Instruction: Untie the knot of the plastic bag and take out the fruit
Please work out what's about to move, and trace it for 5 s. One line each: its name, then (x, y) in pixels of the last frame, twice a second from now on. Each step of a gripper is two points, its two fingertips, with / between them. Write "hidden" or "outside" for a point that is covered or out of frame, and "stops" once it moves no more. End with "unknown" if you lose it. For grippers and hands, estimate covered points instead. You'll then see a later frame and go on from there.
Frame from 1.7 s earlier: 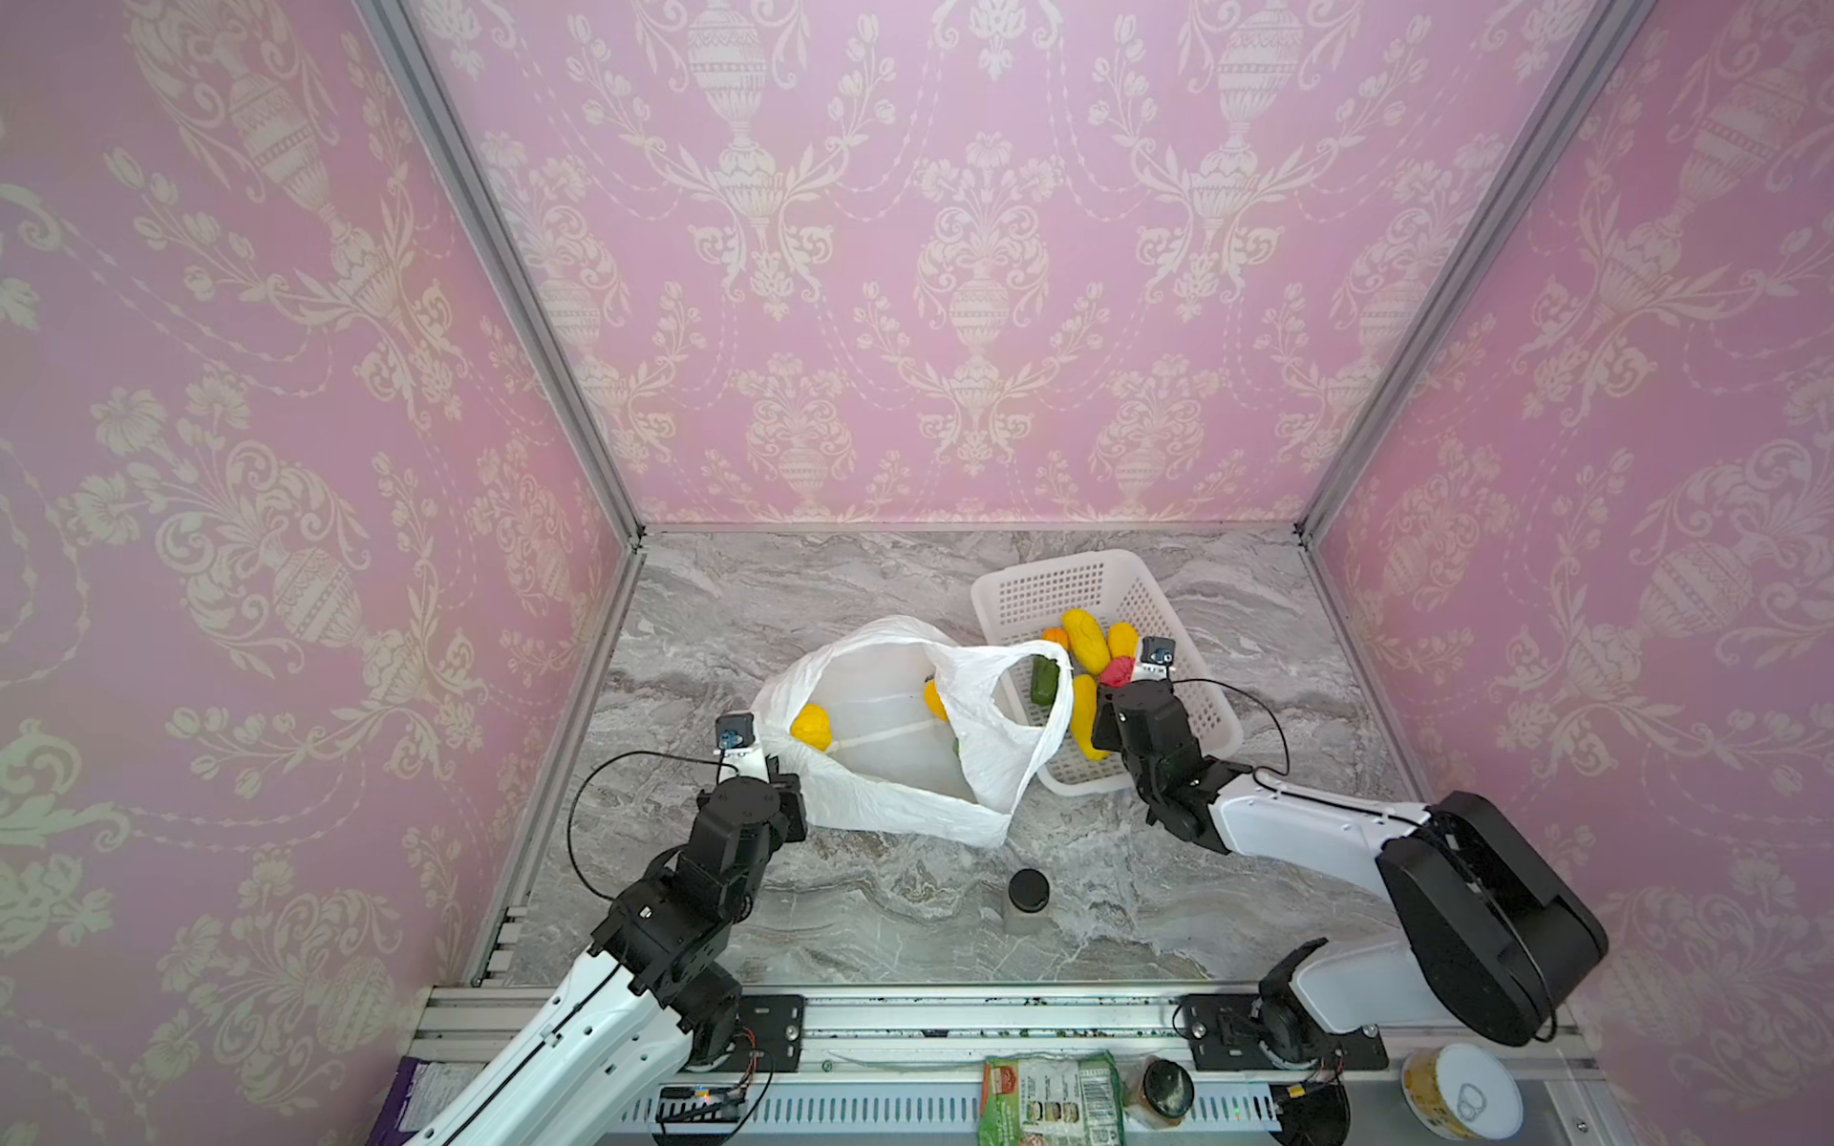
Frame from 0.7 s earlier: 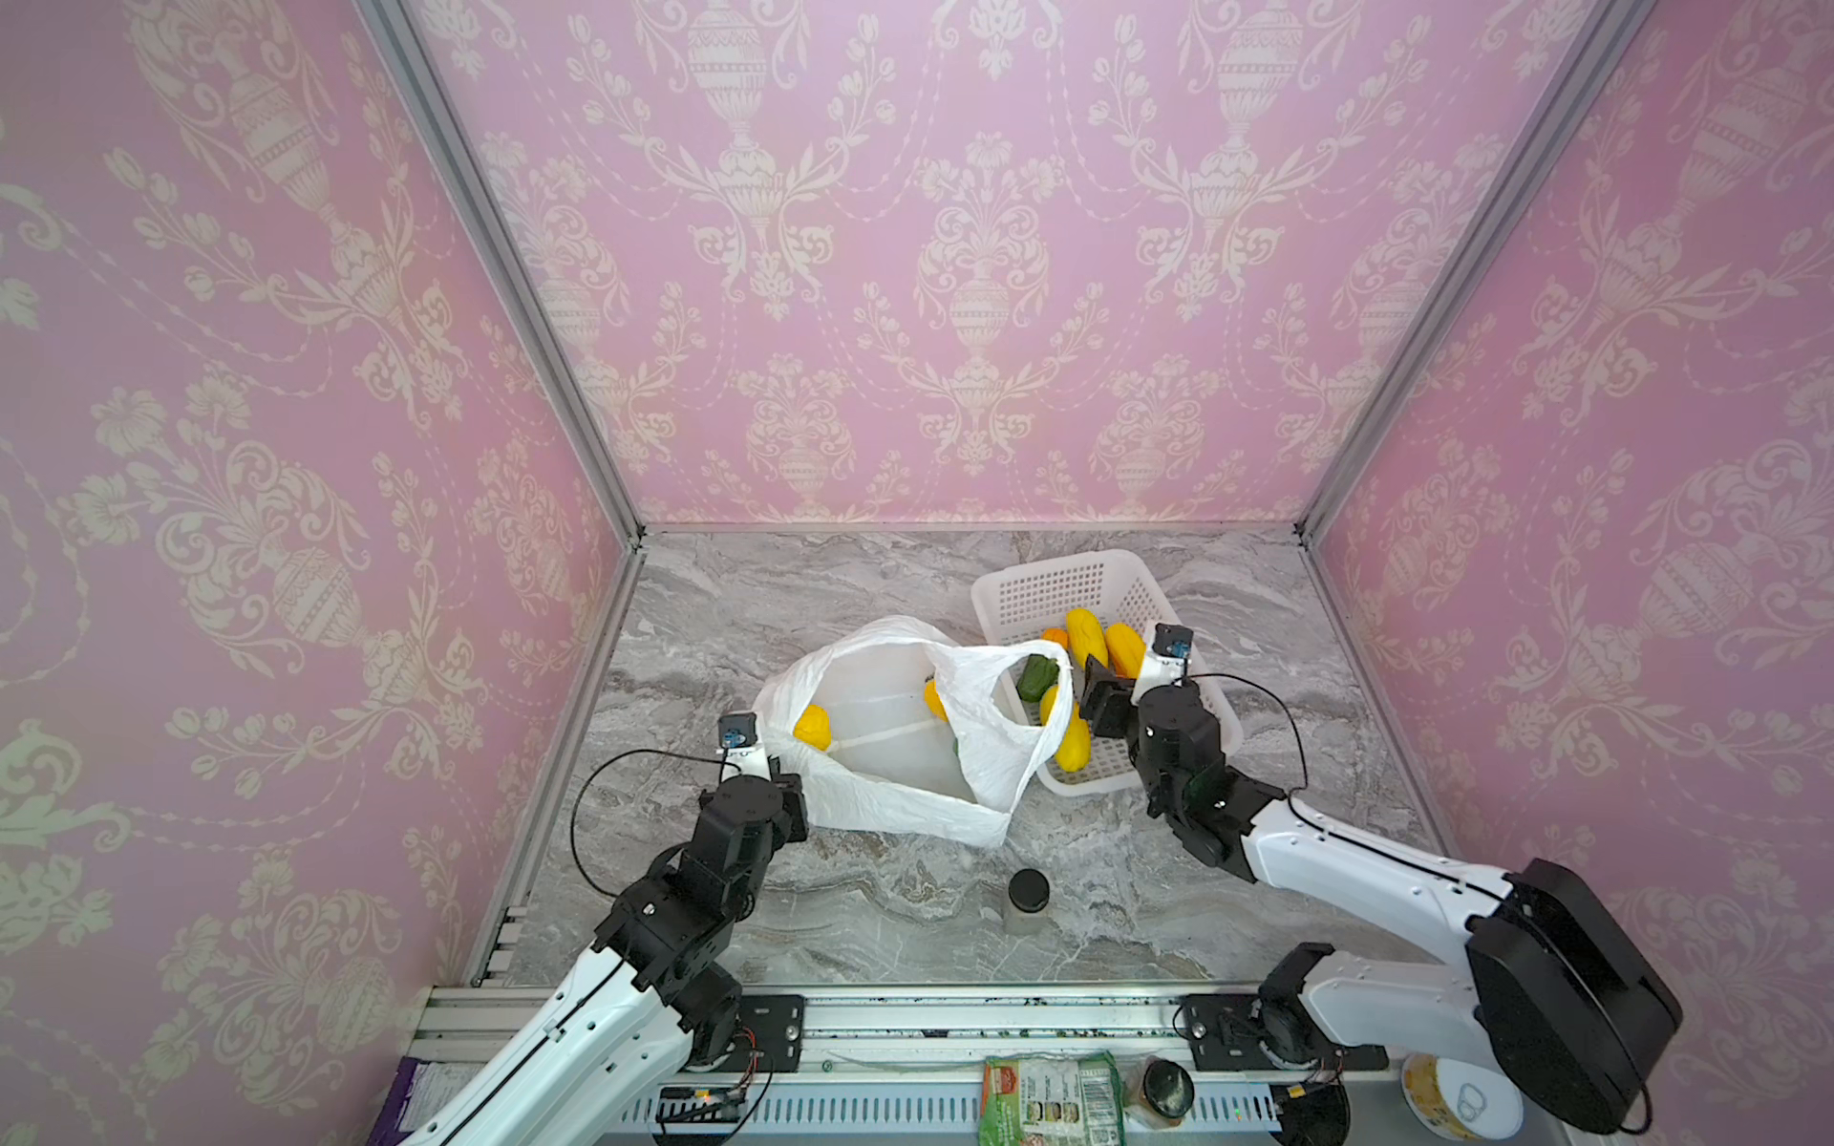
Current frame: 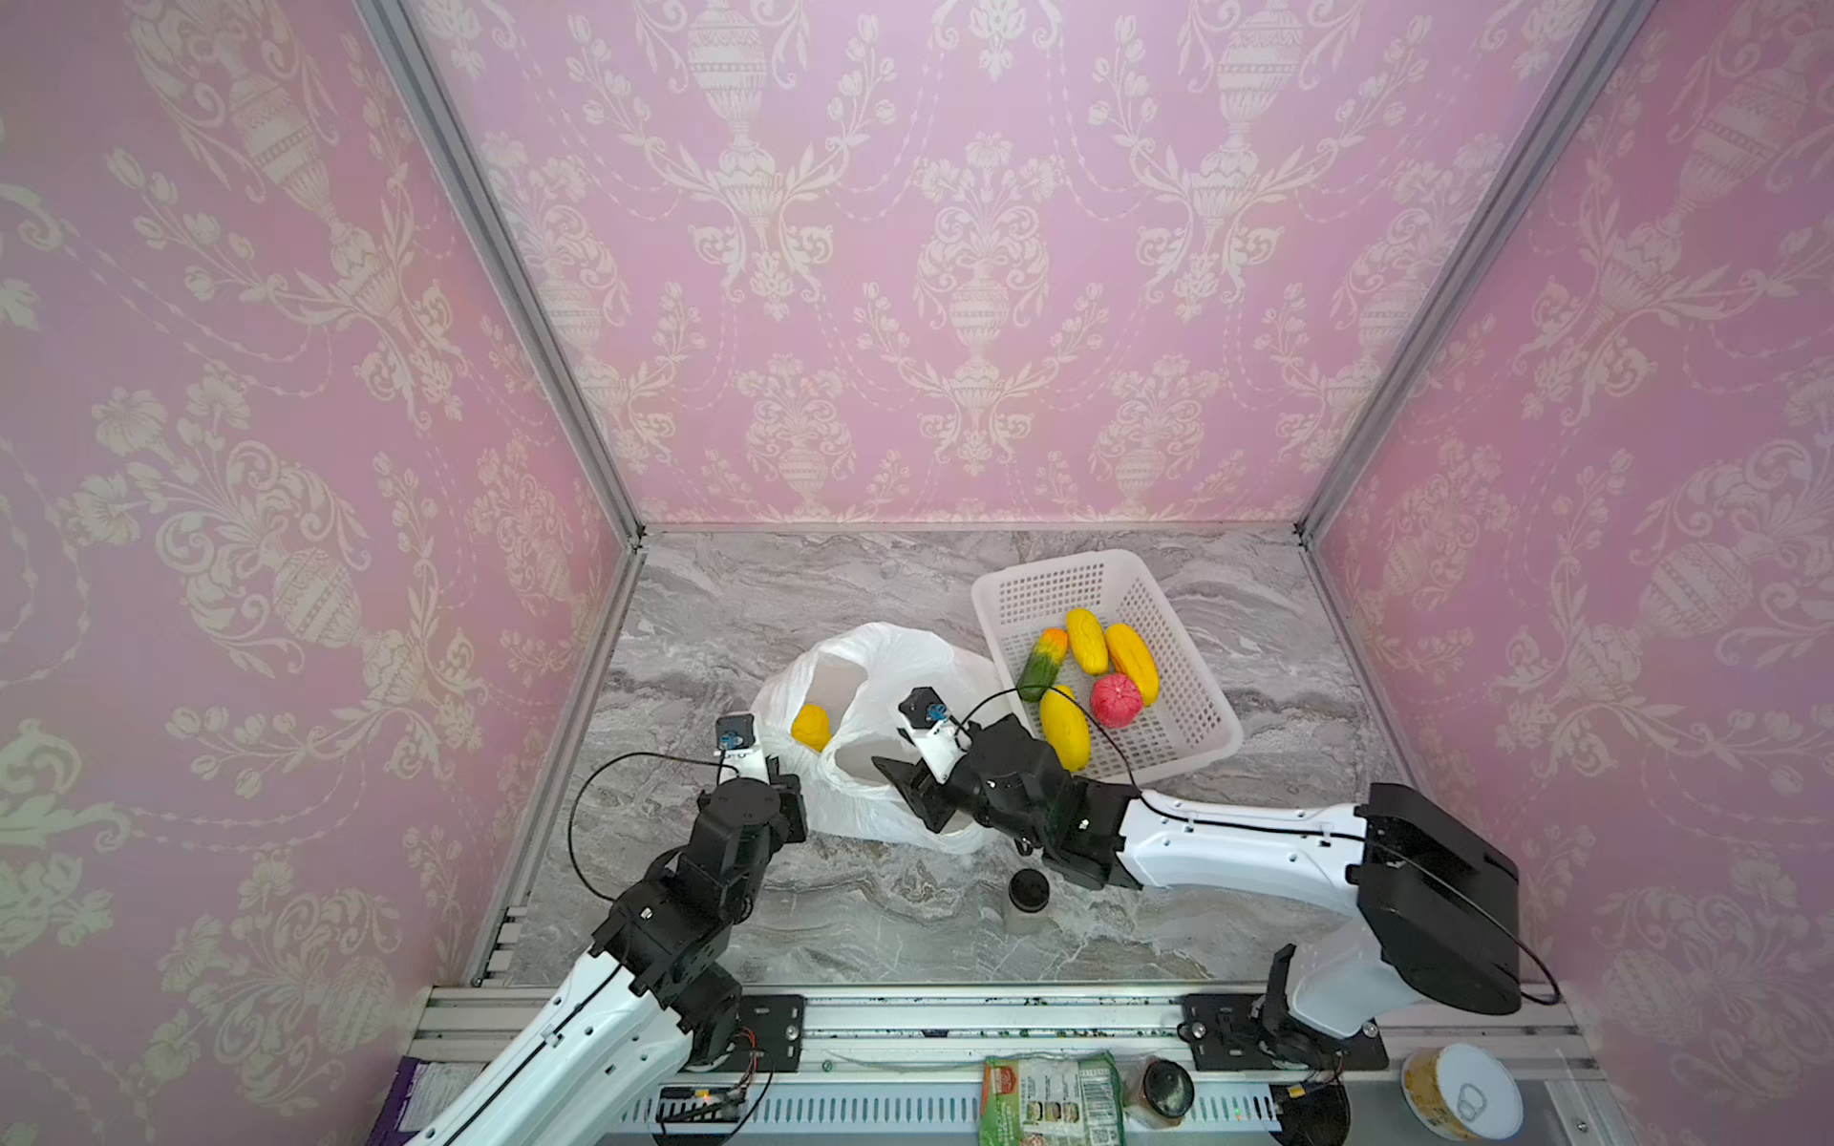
yellow-pink peach: hidden hidden hidden hidden (943, 699) (946, 694) (947, 690) (946, 690) hidden hidden (903, 713)
robot's left gripper: (775, 760)/(777, 760) (775, 760)/(777, 760) (775, 761)/(777, 760) (776, 761)/(778, 760) (776, 760)/(778, 760) (777, 761)/(779, 760) (778, 761)/(779, 761) (779, 762)/(781, 762) (773, 760)/(774, 760) (760, 749)/(762, 749) (738, 725)/(740, 724)
robot's right gripper: (875, 758)/(899, 731) (925, 722)/(968, 691) (830, 787)/(870, 719) (872, 758)/(899, 719) (919, 697)/(925, 692) (1071, 665)/(1083, 664) (1071, 660)/(1128, 659) (1037, 643)/(1089, 616) (870, 740)/(892, 718) (801, 798)/(829, 766) (777, 845)/(798, 811)

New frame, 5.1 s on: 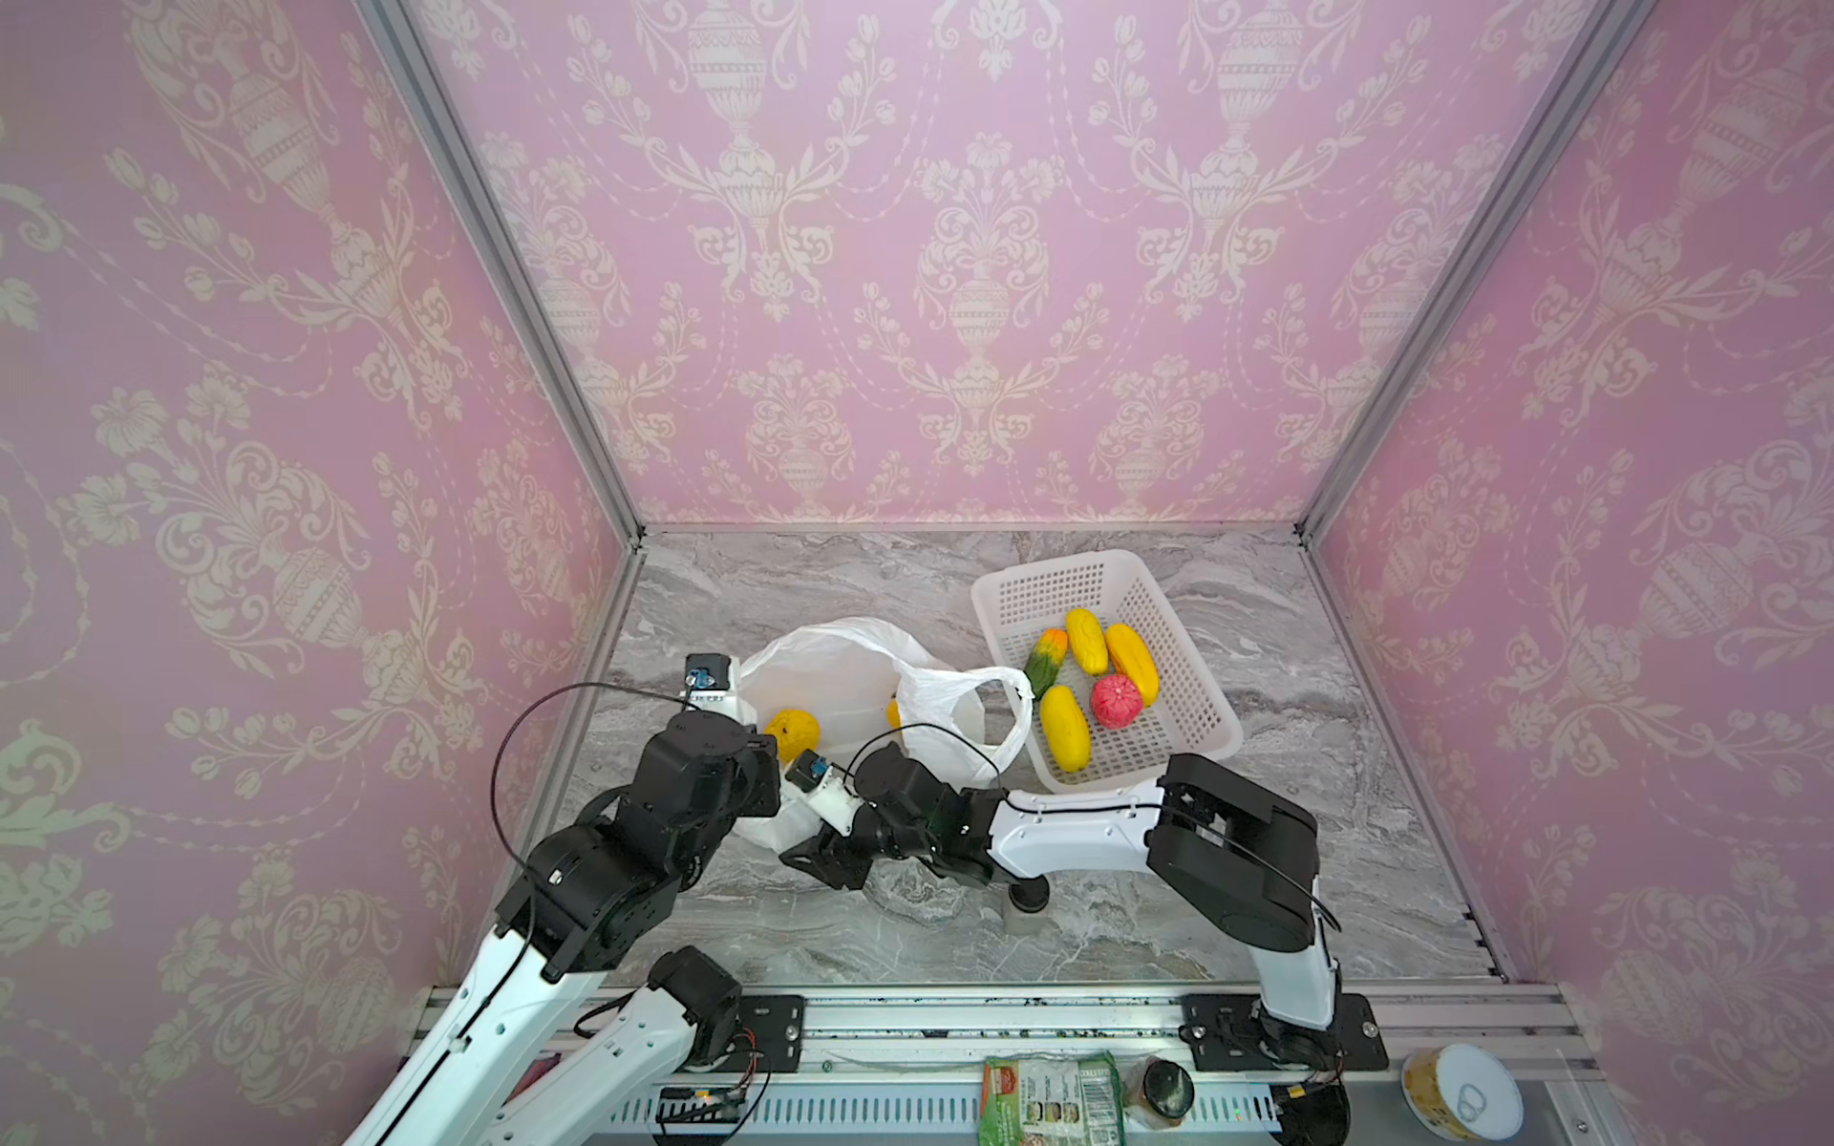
white plastic bag: (868, 728) (886, 718) (892, 712) (886, 723) (878, 741) (874, 743) (874, 743) (889, 745) (900, 745) stops
round yellow fruit: (791, 733) (807, 737) (812, 738) (809, 731) (808, 726) (806, 727) (804, 729) (825, 734) (873, 732) (991, 707) (1161, 665)
robot's right gripper: (782, 858)/(801, 822) (823, 767)/(840, 740) (831, 753)/(851, 731) (793, 778)/(837, 736) (756, 841)/(806, 786) (773, 774)/(831, 726) (794, 747)/(851, 708) (805, 755)/(840, 728) (836, 747)/(869, 713) (979, 684)/(1022, 661) (1135, 682)/(1176, 696)

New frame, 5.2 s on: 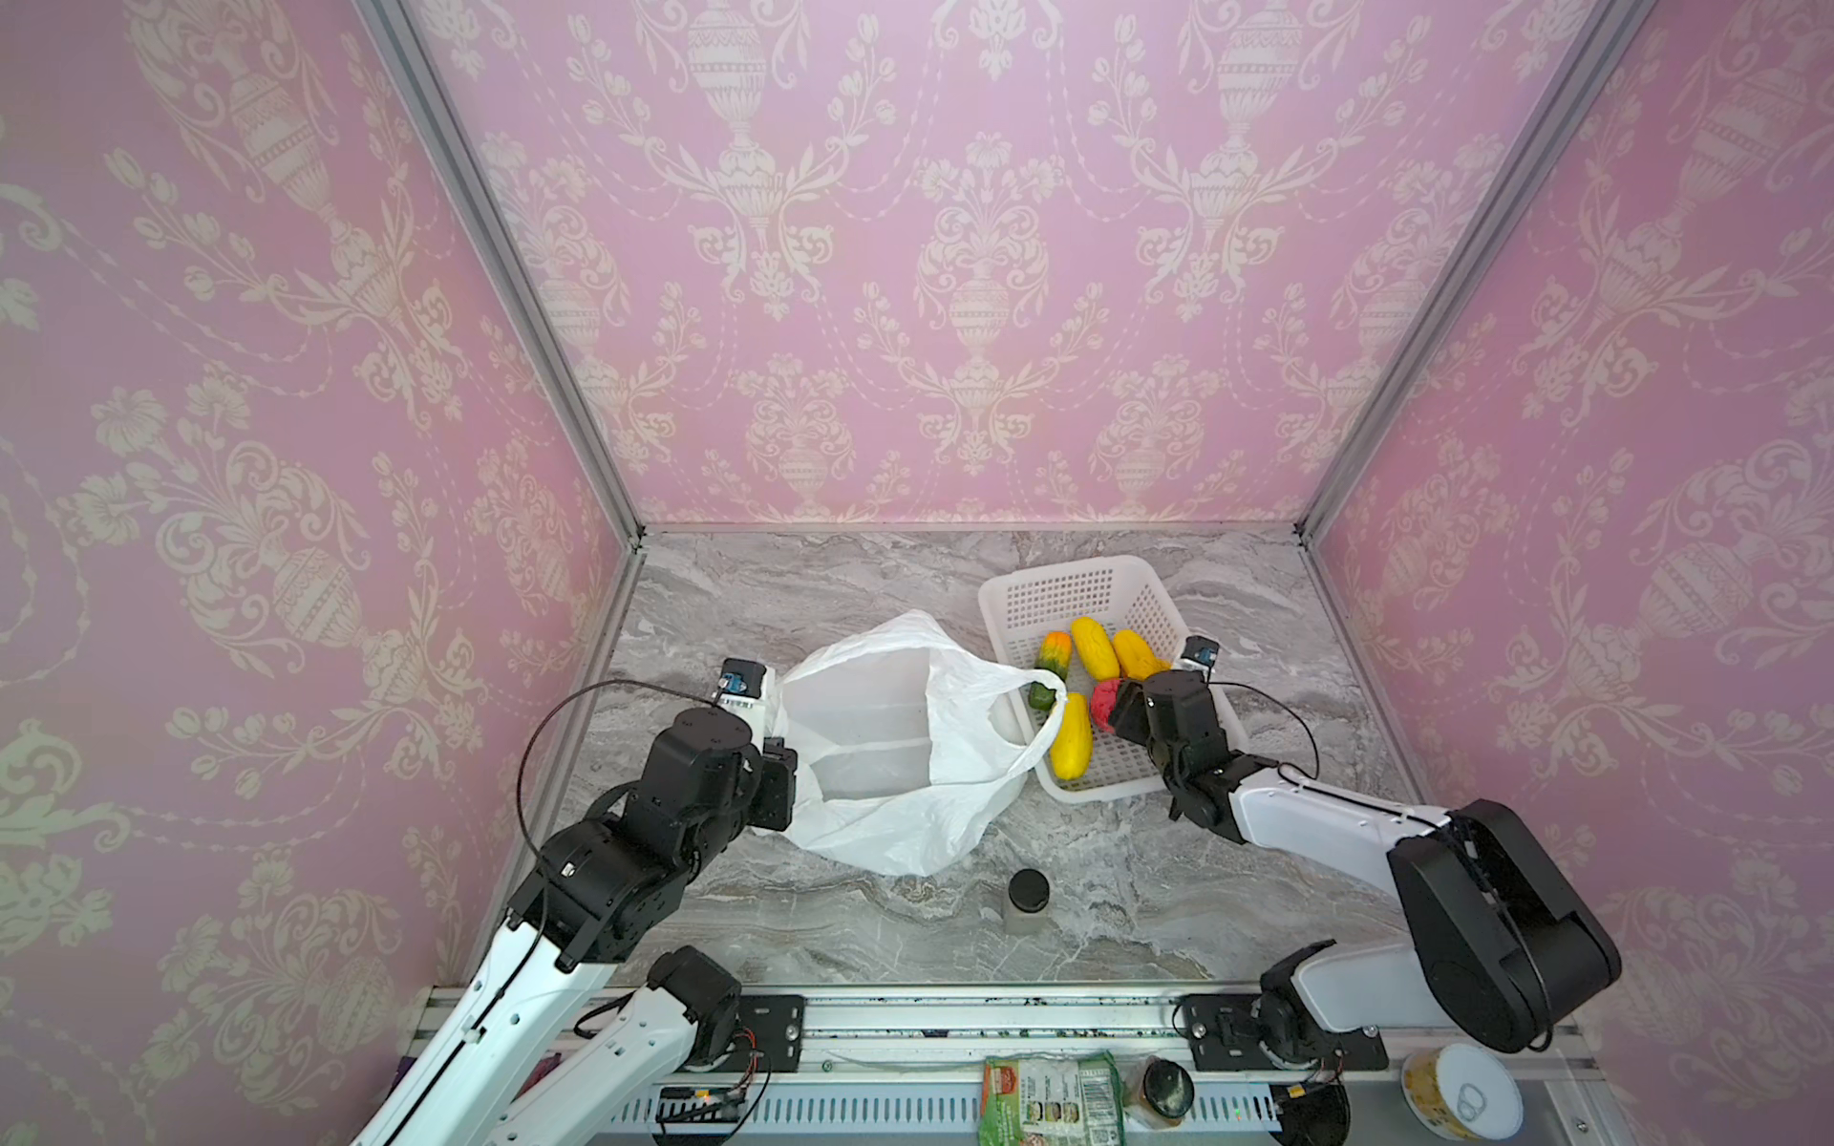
white plastic bag: (906, 745) (906, 745) (904, 746) (900, 747) (904, 738) (849, 715) (821, 696) (836, 696) (822, 699) stops
yellow-pink peach: hidden hidden hidden hidden hidden hidden hidden (804, 744) (779, 728) (774, 731) (871, 697)
robot's left gripper: (780, 744)/(782, 745) (779, 744)/(781, 744) (777, 744)/(779, 744) (778, 733)/(780, 733) (834, 768)/(836, 768) (771, 760)/(772, 759) (799, 758)/(801, 758) (792, 763)/(794, 763) (776, 780)/(777, 780) stops
robot's right gripper: (1123, 684)/(1168, 701) (1132, 661)/(1199, 681) (994, 701)/(1039, 678) (869, 755)/(907, 736) (905, 718)/(958, 708) (788, 669)/(836, 657) (796, 694)/(848, 669) (797, 724)/(854, 684) (754, 763)/(805, 720) (757, 763)/(799, 730) (798, 747)/(833, 718)

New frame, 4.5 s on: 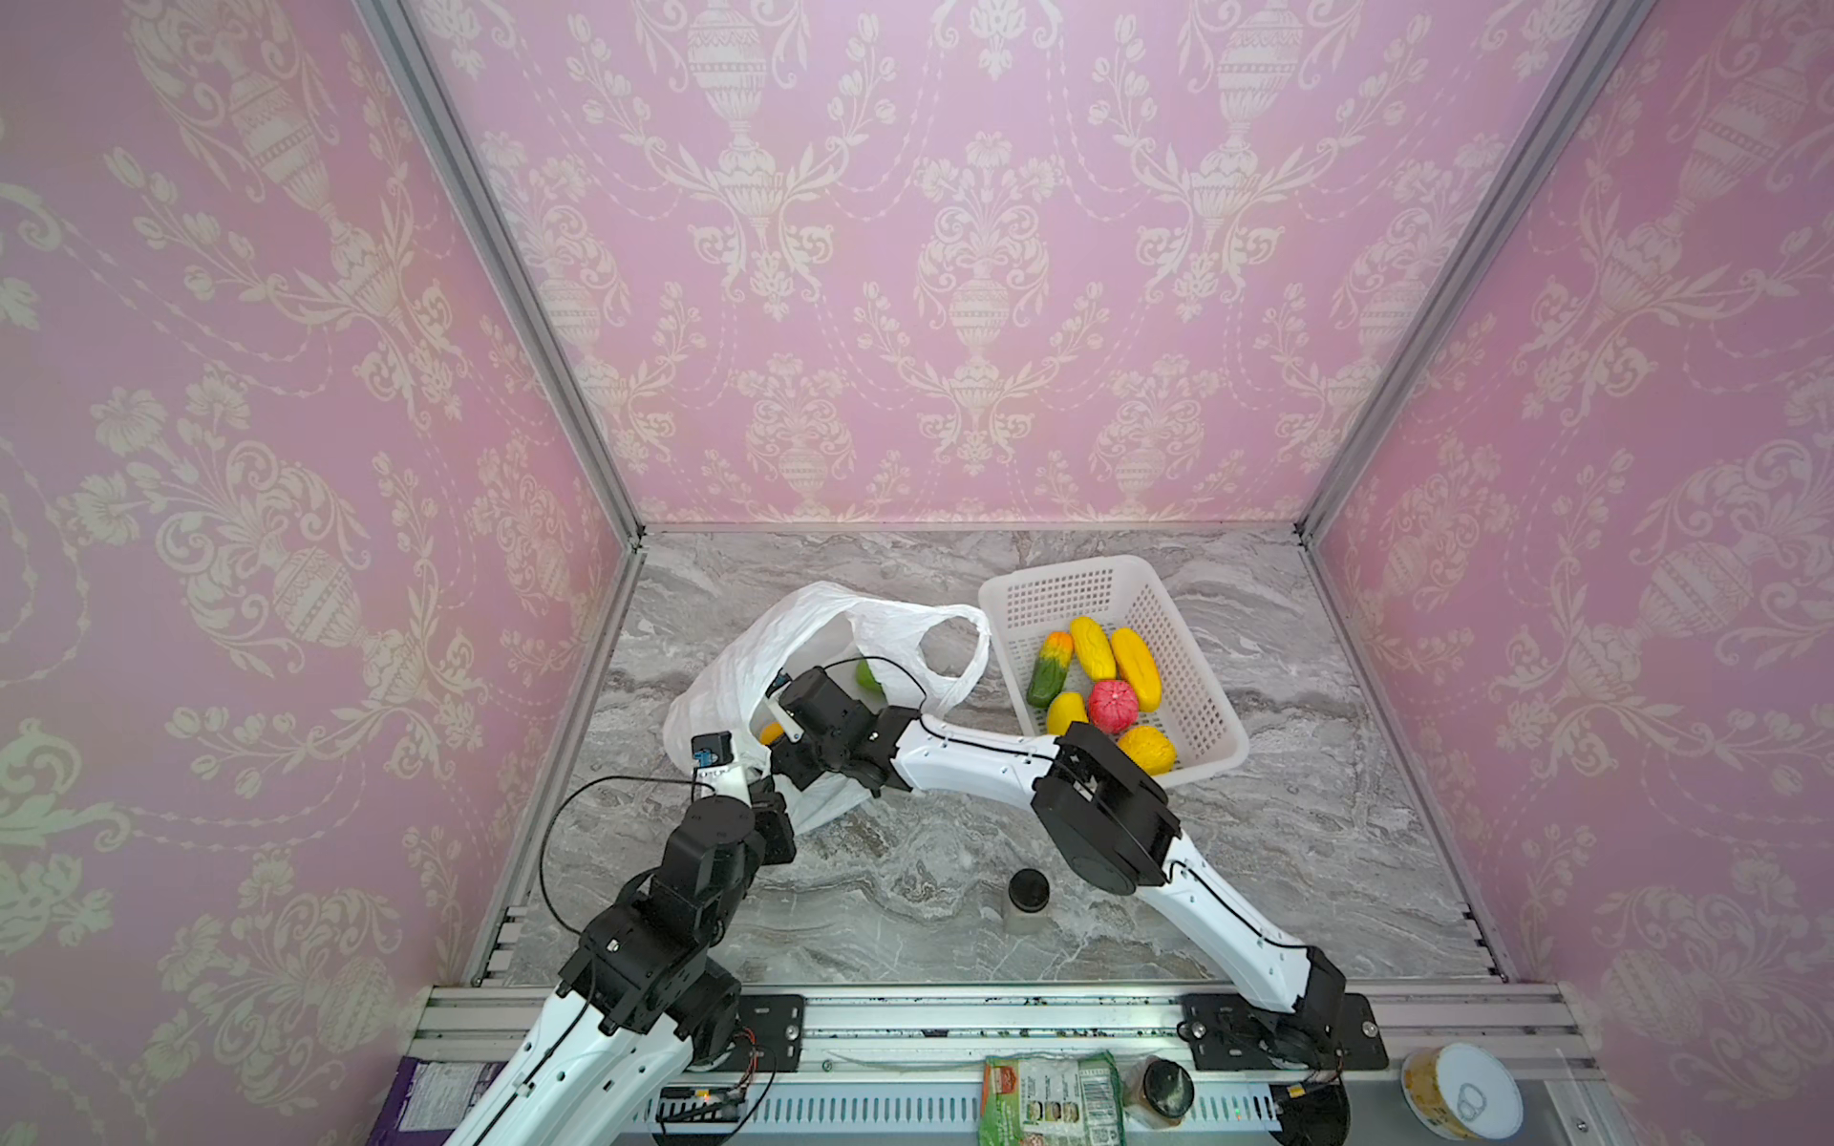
yellow-pink peach: (774, 731) (871, 697) (968, 664) (1073, 631) (1057, 643) (1059, 644) (1057, 642) hidden (1066, 673) stops
robot's right gripper: (757, 763)/(799, 730) (798, 747)/(833, 718) (907, 711)/(945, 681) (1051, 645)/(1093, 642) (1027, 664)/(1065, 662) (1043, 666)/(1105, 665) (1034, 651)/(1086, 644) (1049, 655)/(1081, 654) (1025, 631)/(1065, 625) (829, 746)/(856, 726) (841, 706)/(869, 689)

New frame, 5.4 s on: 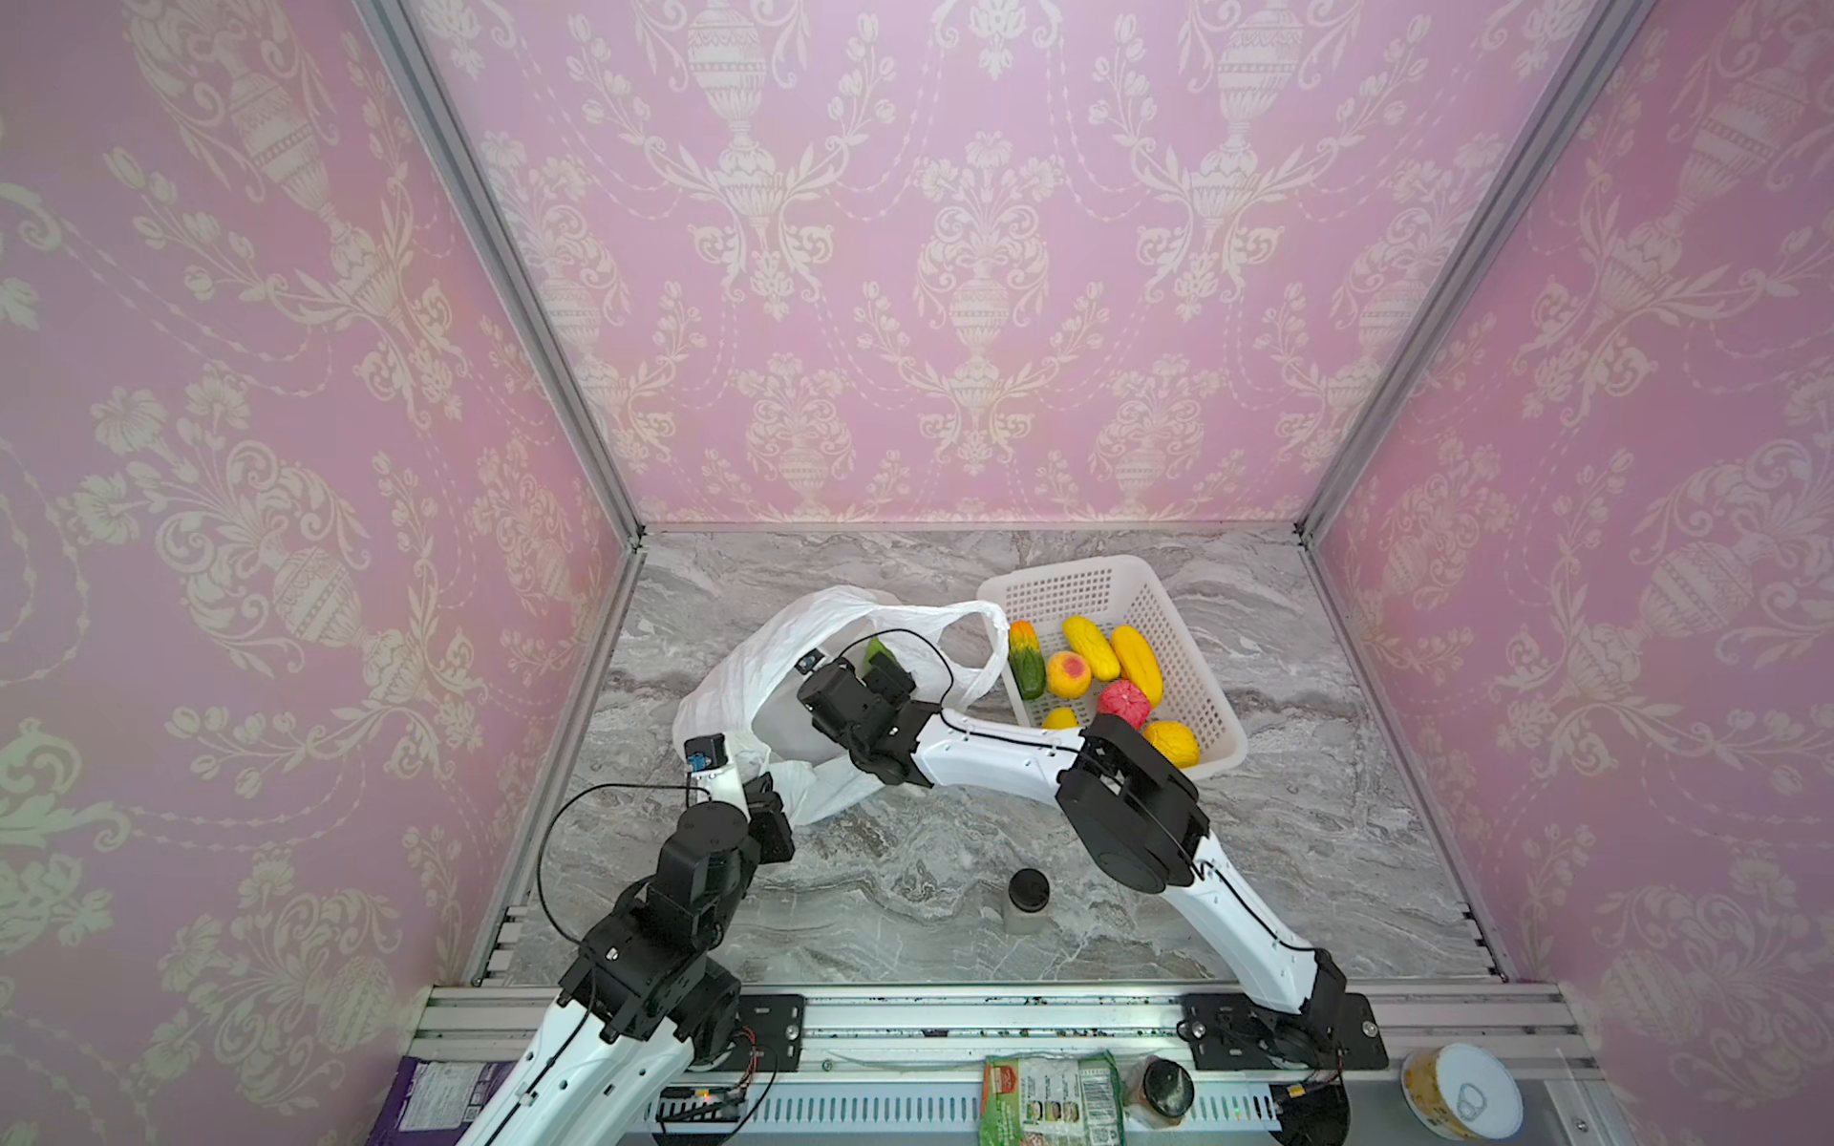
robot's right gripper: (840, 698)/(880, 658) (873, 676)/(908, 636) (898, 673)/(917, 655) (874, 673)/(896, 652) (864, 671)/(914, 636) (886, 646)/(942, 616) (893, 649)/(924, 631) (896, 658)/(915, 646) (861, 641)/(919, 616) (866, 633)/(916, 615) (872, 638)/(905, 627)

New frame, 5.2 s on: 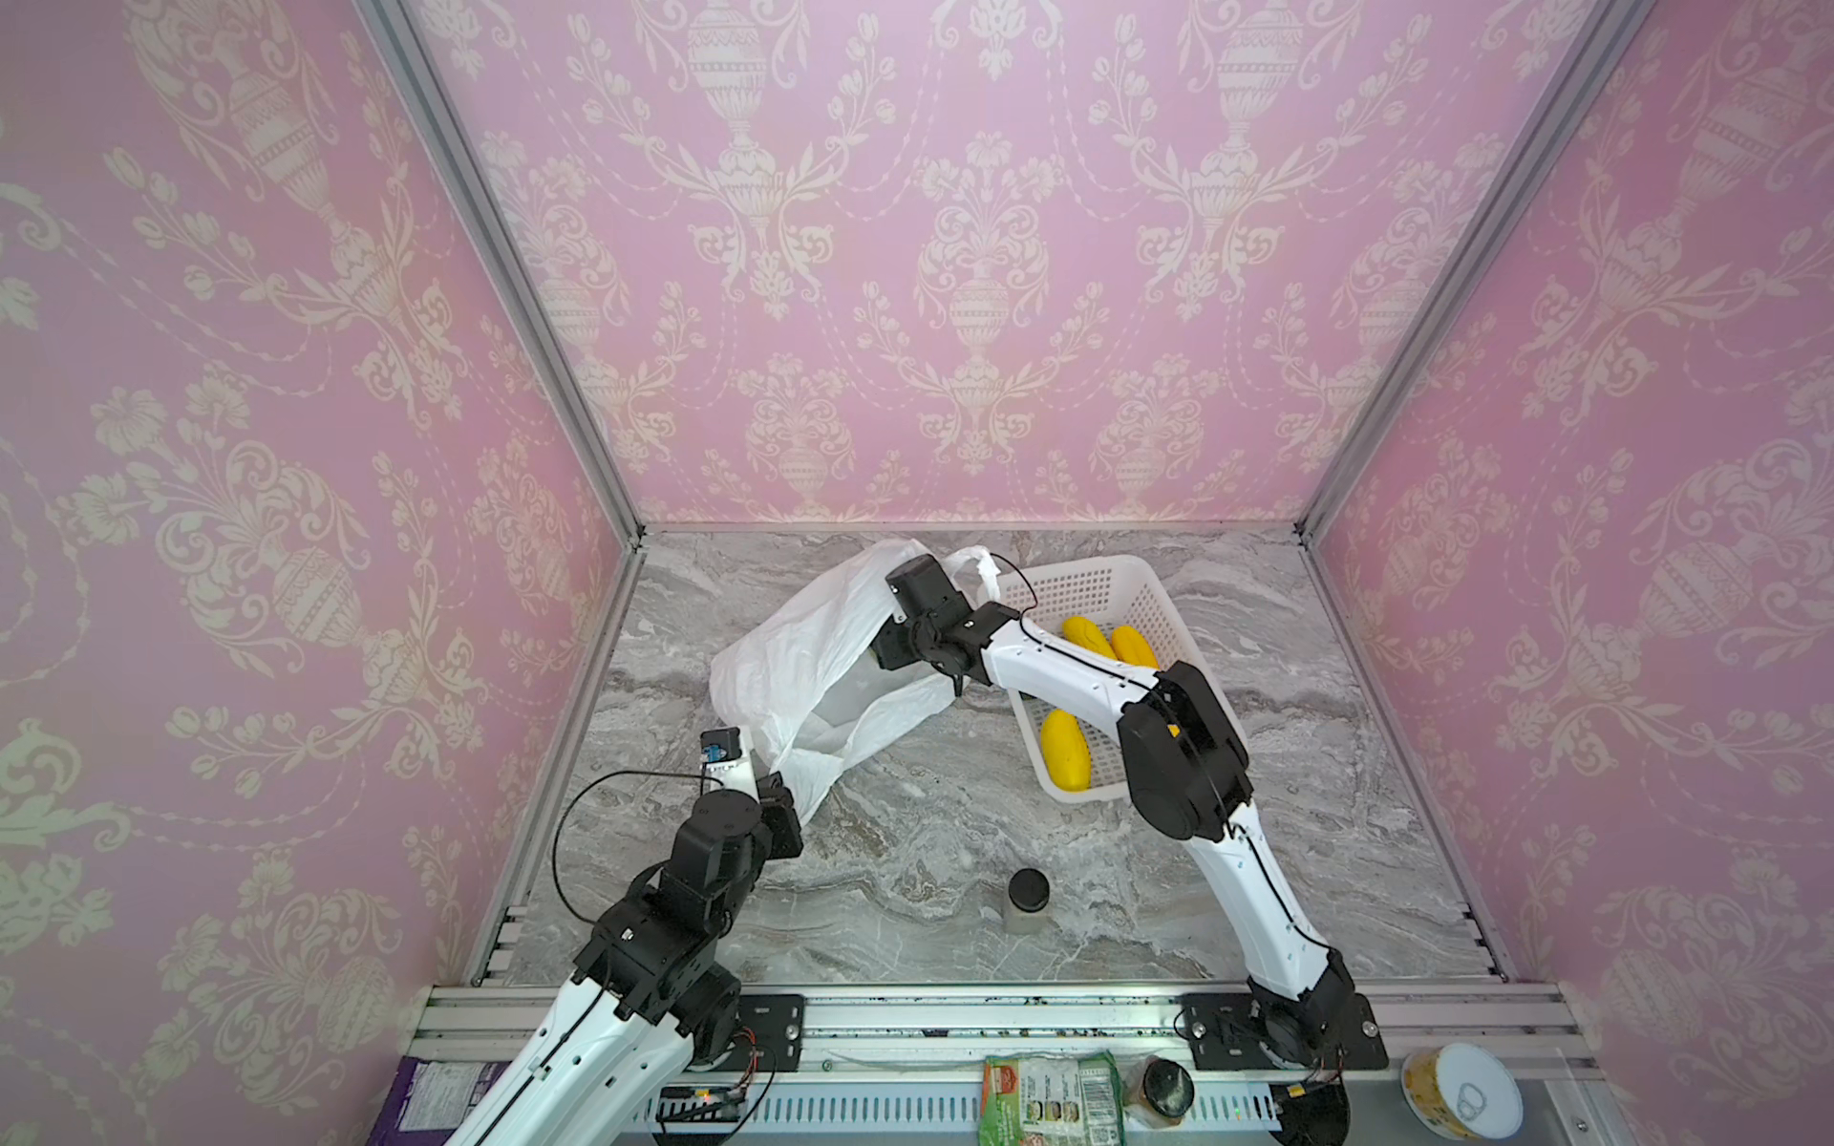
white plastic bag: (837, 659) (854, 634) (878, 638) (880, 619) (877, 620) (873, 623) (871, 625) (863, 623) (849, 619) (847, 607) (848, 599)
white perforated basket: (1112, 676) (1112, 676) (1112, 676) (1112, 676) (1112, 676) (1112, 676) (1112, 676) (1092, 675) (1060, 673) stops
round yellow fruit: (1169, 745) (1169, 745) hidden (1169, 745) hidden hidden (1169, 745) (1145, 748) (1106, 753) stops
round green fruit: hidden (899, 673) (959, 693) (1106, 622) hidden (1083, 702) (1083, 702) (1064, 700) (1035, 696) stops
round red fruit: hidden hidden (1123, 705) (1123, 705) hidden hidden (1129, 705) (1110, 707) (1080, 711) stops
yellow mango: (1066, 748) (1066, 748) (1066, 748) (1066, 748) (1064, 748) (1065, 748) (1066, 748) (1045, 743) (1012, 736) stops
robot's left gripper: (778, 778)/(780, 777) (806, 735)/(807, 735) (813, 682)/(815, 682) (792, 675)/(809, 672) (750, 672)/(825, 660) (674, 699)/(758, 676) (581, 802)/(660, 751) (644, 768)/(720, 745) (655, 728)/(729, 706) (675, 685)/(746, 669) (690, 702)/(760, 691)
robot's right gripper: (872, 636)/(906, 625) (877, 679)/(907, 663) (917, 705)/(949, 682) (1085, 639)/(1124, 641) (1068, 690)/(1104, 693) (1084, 689)/(1154, 695) (1289, 669)/(1361, 719) (1241, 731)/(1309, 767) (1181, 678)/(1248, 690) stops

